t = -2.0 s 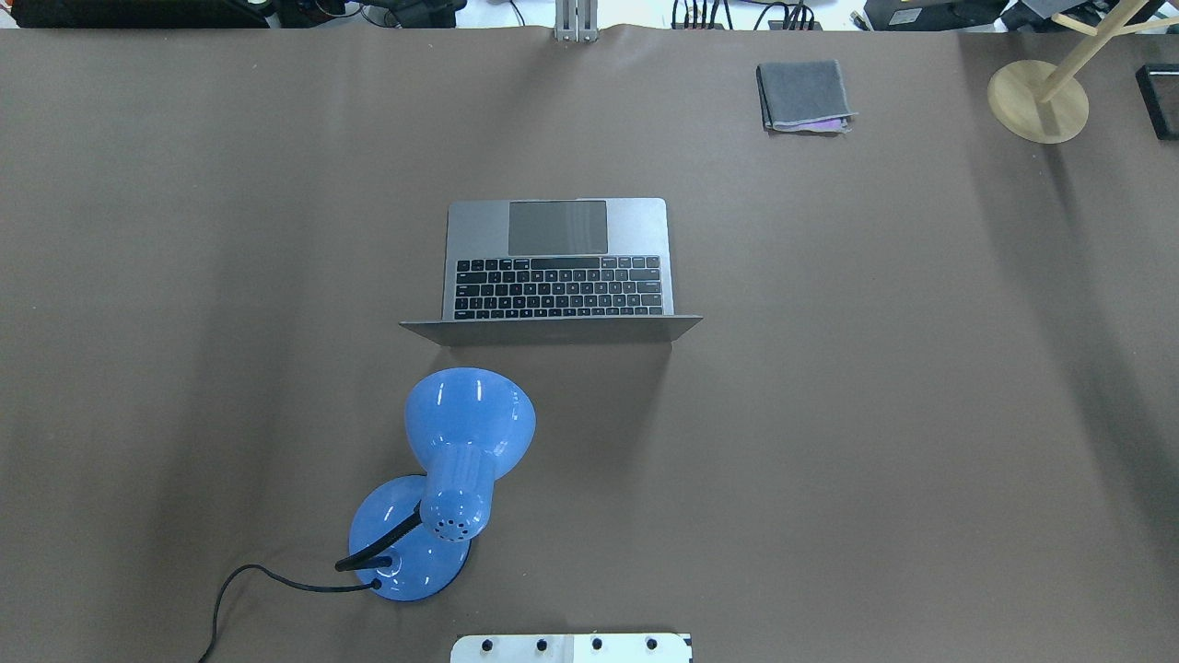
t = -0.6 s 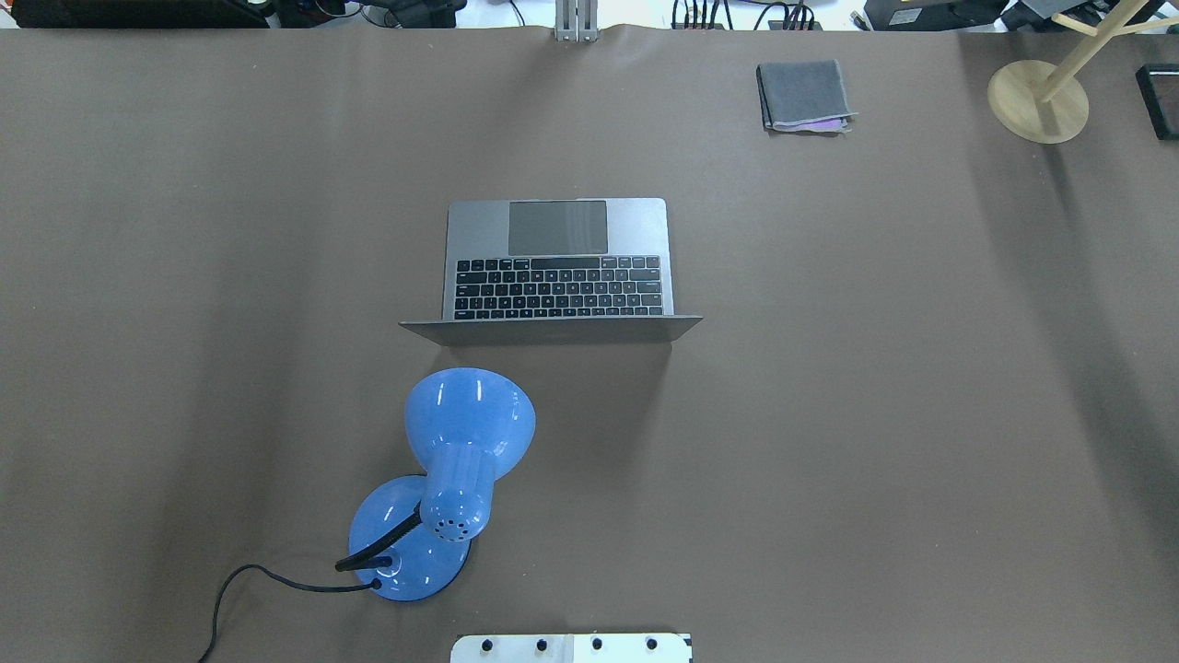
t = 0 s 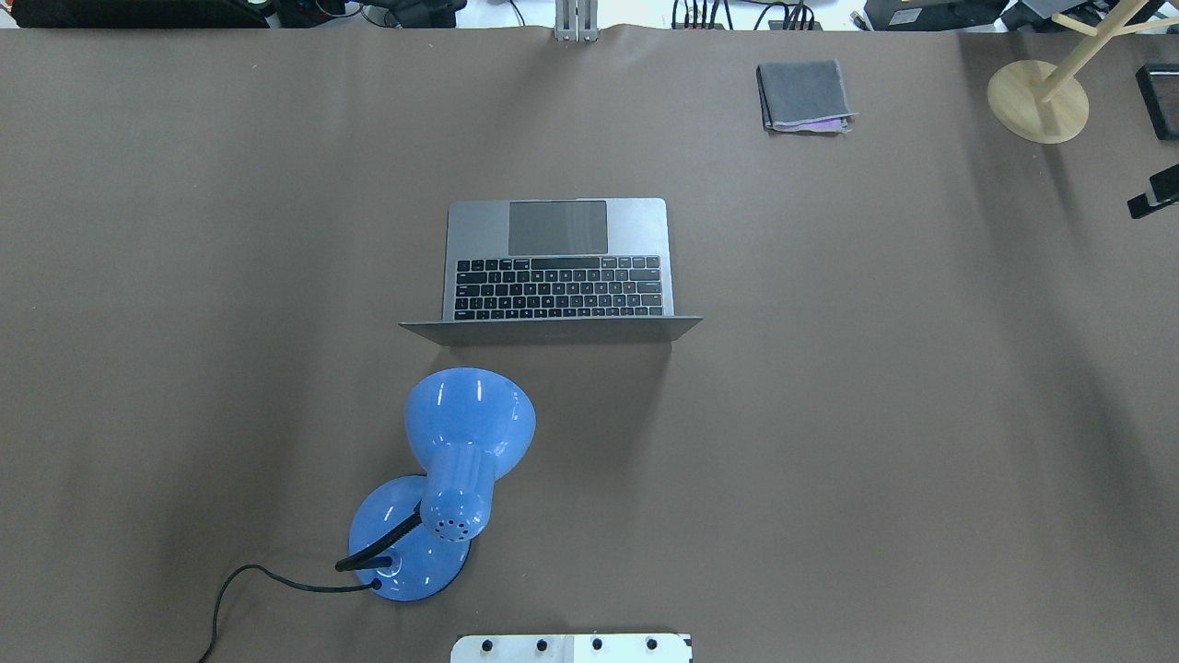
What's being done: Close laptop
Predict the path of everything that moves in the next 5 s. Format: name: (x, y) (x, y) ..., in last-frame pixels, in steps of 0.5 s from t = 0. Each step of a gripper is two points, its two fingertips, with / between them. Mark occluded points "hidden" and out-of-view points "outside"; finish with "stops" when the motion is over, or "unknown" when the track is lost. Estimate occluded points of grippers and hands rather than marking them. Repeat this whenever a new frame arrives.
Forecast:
robot's left gripper: outside outside (150, 245)/(185, 236) (285, 316)/(285, 316) (355, 340)/(355, 340) (387, 339)/(387, 339) (398, 364)/(398, 364) (412, 355)/(412, 355) (421, 278)/(421, 278) (427, 206)/(427, 206) (441, 175)/(441, 175)
robot's right gripper: (1130, 210)/outside (967, 229)/(1028, 236) (805, 303)/(824, 308) (720, 367)/(720, 367) (678, 360)/(678, 360) (669, 341)/(669, 341) (669, 336)/(669, 336) (674, 311)/(674, 311) (675, 271)/(675, 271) (661, 234)/(661, 234) (641, 200)/(641, 200)

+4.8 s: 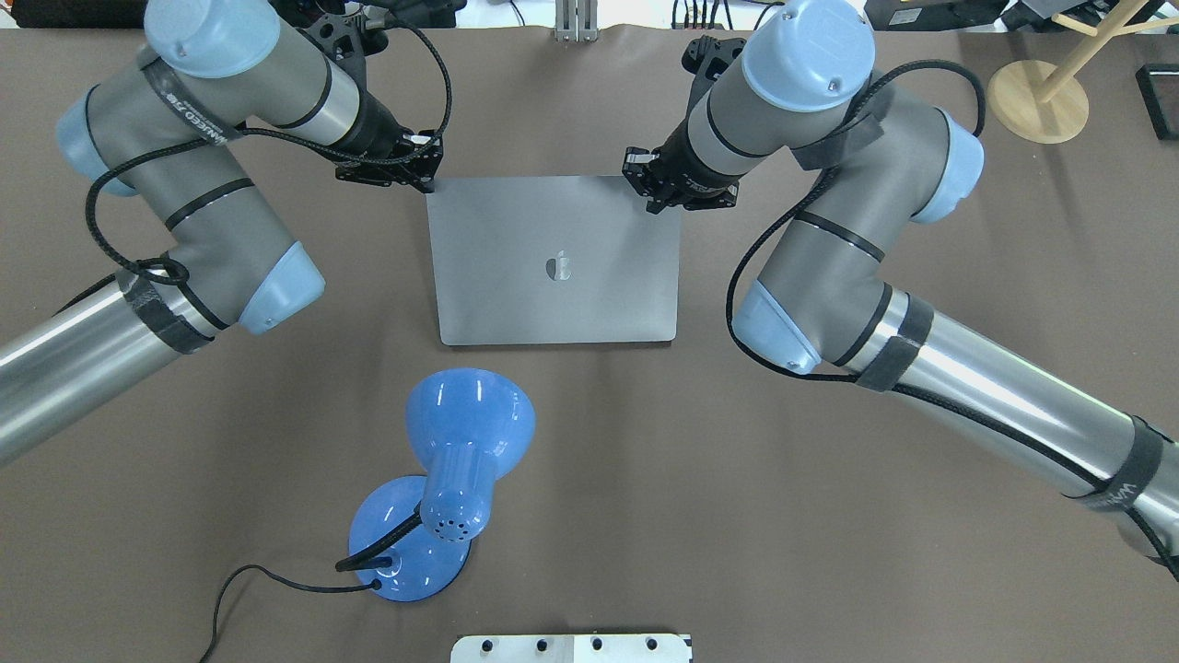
robot's left gripper: (430, 186)/(430, 186) (447, 167)/(447, 167) (450, 179)/(450, 179) (459, 190)/(459, 190) (451, 157)/(451, 157) (427, 145)/(428, 144) (181, 124)/(210, 126) outside outside outside outside
robot's right gripper: (650, 209)/(650, 209) (633, 195)/(633, 195) (632, 188)/(632, 188) (633, 197)/(633, 197) (628, 197)/(628, 197) (654, 152)/(655, 152) (862, 94)/(887, 102) (1094, 135)/(1156, 134) outside outside outside

